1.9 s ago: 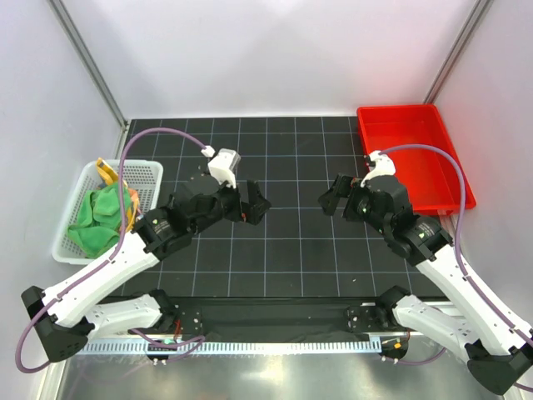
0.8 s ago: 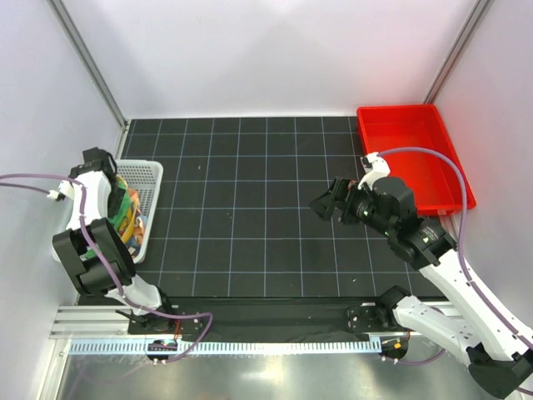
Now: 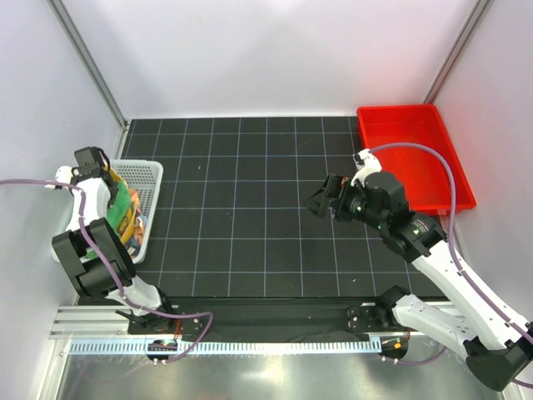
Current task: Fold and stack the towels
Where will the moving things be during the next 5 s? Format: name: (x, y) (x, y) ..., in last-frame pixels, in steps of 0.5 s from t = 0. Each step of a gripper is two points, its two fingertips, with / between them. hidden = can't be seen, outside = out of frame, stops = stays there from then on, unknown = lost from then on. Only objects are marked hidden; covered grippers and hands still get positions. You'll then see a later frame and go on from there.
green towel: (101, 219) (110, 177) (211, 146) (258, 190) (259, 192) (260, 192) (264, 195) (268, 198) stops
robot's left gripper: (109, 202)/(109, 201) (120, 101)/(120, 101) (256, 120)/(256, 120) (247, 227)/(247, 227) (238, 227)/(241, 226) (234, 228)/(241, 225) (225, 226)/(240, 219) (240, 238)/(254, 234) (258, 240)/(270, 239) (267, 240)/(275, 240) (266, 248)/(273, 248)
robot's right gripper: (305, 202)/(330, 203) (310, 196)/(336, 198) (320, 177)/(349, 179) (303, 199)/(322, 199) (295, 209)/(305, 207) (296, 211)/(300, 210) (312, 202)/(312, 202) (323, 192)/(323, 192) stops

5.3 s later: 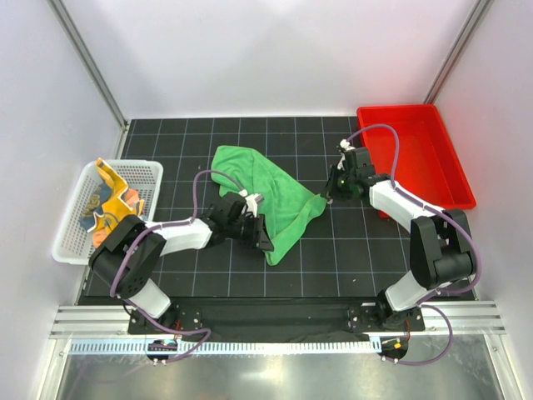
green towel: (269, 199) (270, 194) (277, 176) (299, 180) (302, 206) (288, 183) (289, 197) (287, 217) (278, 203) (277, 191) (277, 200)
robot's left gripper: (268, 248)/(273, 248) (268, 245)/(268, 245) (256, 161)/(256, 161) (219, 140)/(220, 140) (251, 130)/(251, 130) (233, 126)/(234, 126) (222, 151)/(222, 151) (232, 122)/(232, 122) (235, 124)/(235, 124) (239, 119)/(239, 119) (236, 143)/(236, 143)
robot's right gripper: (323, 195)/(323, 195) (325, 195)/(325, 195) (339, 140)/(339, 140) (398, 119)/(398, 119) (354, 107)/(354, 107) (345, 127)/(345, 127) (375, 158)/(375, 158) (360, 124)/(360, 124) (320, 120)/(320, 120) (310, 120)/(310, 120) (314, 139)/(314, 139)

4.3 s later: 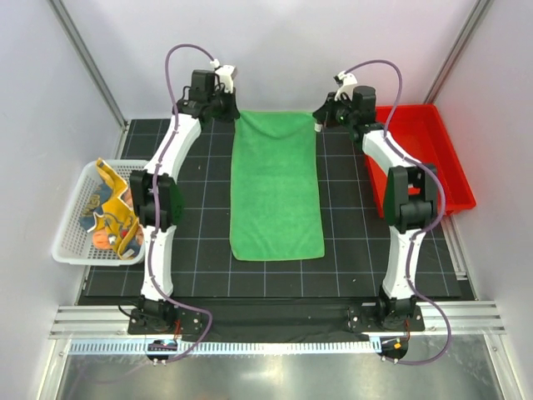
green towel: (277, 188) (277, 196) (277, 205) (277, 210) (277, 214) (277, 217) (277, 221) (278, 224) (278, 229) (277, 232) (278, 235)
robot's left gripper: (239, 115)/(239, 115) (238, 131)/(238, 131) (234, 155)/(234, 155) (238, 187)/(238, 187) (238, 205)/(239, 205) (239, 214)/(239, 214) (239, 228)/(239, 228) (237, 217)/(237, 217) (233, 246)/(233, 246) (233, 236)/(233, 236) (233, 255)/(234, 255)
robot's right gripper: (313, 114)/(313, 114) (309, 124)/(309, 124) (317, 148)/(317, 148) (317, 178)/(317, 178) (323, 200)/(323, 200) (323, 213)/(323, 213) (321, 222)/(321, 222) (324, 217)/(324, 217) (322, 242)/(322, 242) (323, 238)/(323, 238) (323, 249)/(324, 250)

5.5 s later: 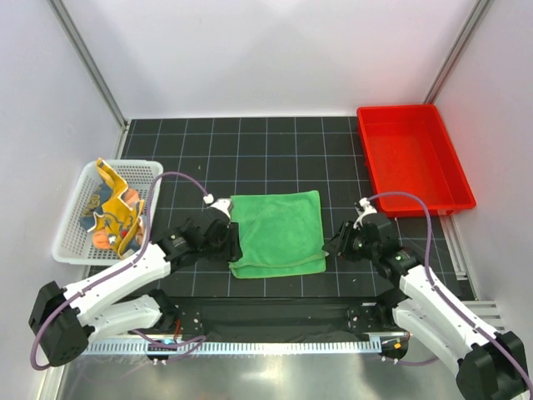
green towel: (277, 235) (277, 235) (277, 235) (277, 235) (277, 234) (269, 222) (266, 217) (267, 214) (272, 206) (279, 197) (279, 197)
robot's left gripper: (230, 252)/(242, 253) (239, 258)/(245, 258) (232, 247)/(243, 246) (225, 195)/(235, 191) (235, 195)/(240, 193) (234, 180)/(234, 180) (232, 172)/(233, 172) (232, 172)/(233, 172) (233, 173)/(233, 173) (223, 166)/(230, 161) (233, 205)/(243, 201)
robot's right gripper: (323, 248)/(330, 250) (318, 246)/(323, 247) (322, 252)/(329, 254) (310, 187)/(323, 189) (311, 187)/(320, 190) (314, 180)/(314, 180) (311, 164)/(318, 166) (308, 184)/(314, 187) (310, 169)/(310, 169) (315, 159)/(324, 161) (329, 190)/(339, 196)

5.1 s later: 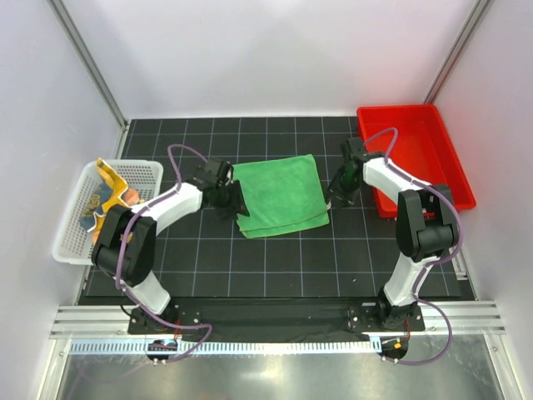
green towel: (279, 197) (279, 197) (279, 197) (279, 197) (279, 197) (279, 197) (281, 199) (284, 203) (287, 209) stops
robot's left gripper: (238, 217)/(248, 214) (240, 227)/(249, 223) (239, 227)/(247, 224) (239, 231)/(246, 228) (242, 229)/(242, 229) (242, 225)/(242, 225) (249, 242)/(249, 242) (247, 230)/(247, 230) (251, 250)/(251, 250) (248, 250)/(248, 250) (226, 188)/(238, 184)
robot's right gripper: (326, 201)/(336, 207) (321, 217)/(326, 220) (322, 218)/(326, 221) (322, 220)/(324, 221) (322, 222)/(323, 222) (324, 218)/(324, 218) (328, 227)/(329, 227) (333, 213)/(333, 213) (338, 232)/(339, 232) (336, 232)/(340, 234) (319, 189)/(332, 191)

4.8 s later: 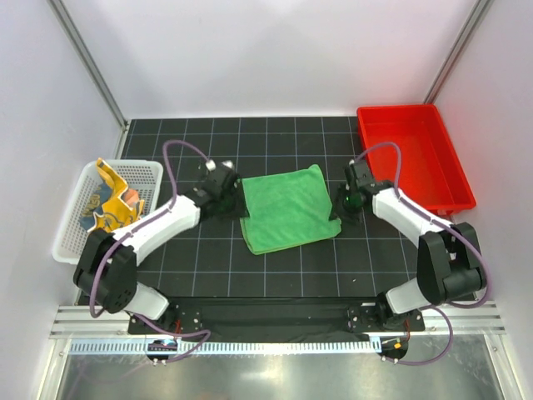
green towel: (287, 211) (287, 211) (286, 209) (285, 207) (276, 203) stops
robot's left gripper: (237, 217)/(248, 215) (227, 176)/(235, 174) (236, 182)/(244, 180) (239, 176)/(239, 176) (219, 178)/(228, 175) (243, 230)/(251, 228) (234, 225)/(243, 222) (238, 239)/(246, 236) (231, 238)/(237, 237) (234, 237)/(239, 236) (235, 240)/(237, 239)
robot's right gripper: (330, 219)/(342, 222) (319, 160)/(331, 161) (320, 171)/(331, 173) (333, 204)/(344, 209) (322, 223)/(332, 228) (324, 225)/(328, 227) (315, 233)/(321, 236) (321, 232)/(328, 235) stops

